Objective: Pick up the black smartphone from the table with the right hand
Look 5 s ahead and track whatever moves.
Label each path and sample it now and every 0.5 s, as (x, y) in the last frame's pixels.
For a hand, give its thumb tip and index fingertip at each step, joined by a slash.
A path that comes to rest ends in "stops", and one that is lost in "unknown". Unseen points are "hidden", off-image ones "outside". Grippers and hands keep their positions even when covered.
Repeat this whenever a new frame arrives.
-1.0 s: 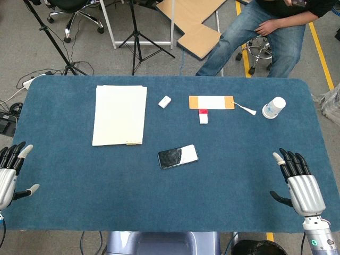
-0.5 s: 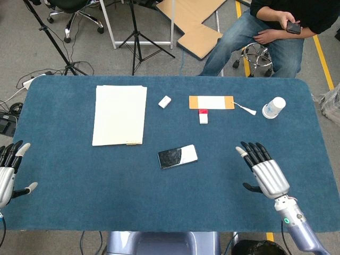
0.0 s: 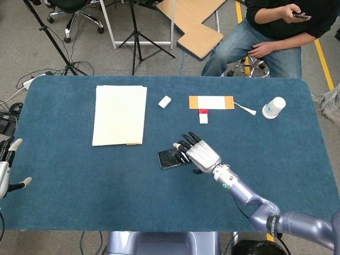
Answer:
smartphone: (178, 157) (178, 157) (178, 157) (178, 158) (176, 159) (172, 158) (170, 160) (174, 167) (178, 162) stops
left robot hand: (31, 178)/(21, 140) (31, 178)/(21, 139) (32, 178)/(23, 140) (32, 178)/(24, 140) (33, 178)/(24, 140) (34, 180)/(26, 141) stops
right robot hand: (193, 171)/(174, 145) (184, 169)/(166, 147) (180, 167)/(164, 148) (177, 167)/(162, 151) (176, 168)/(162, 150) (171, 168)/(162, 144) (168, 166)/(166, 145) (173, 168)/(171, 155) (183, 159)/(180, 141) (203, 149)/(201, 125) (237, 161)/(235, 127)

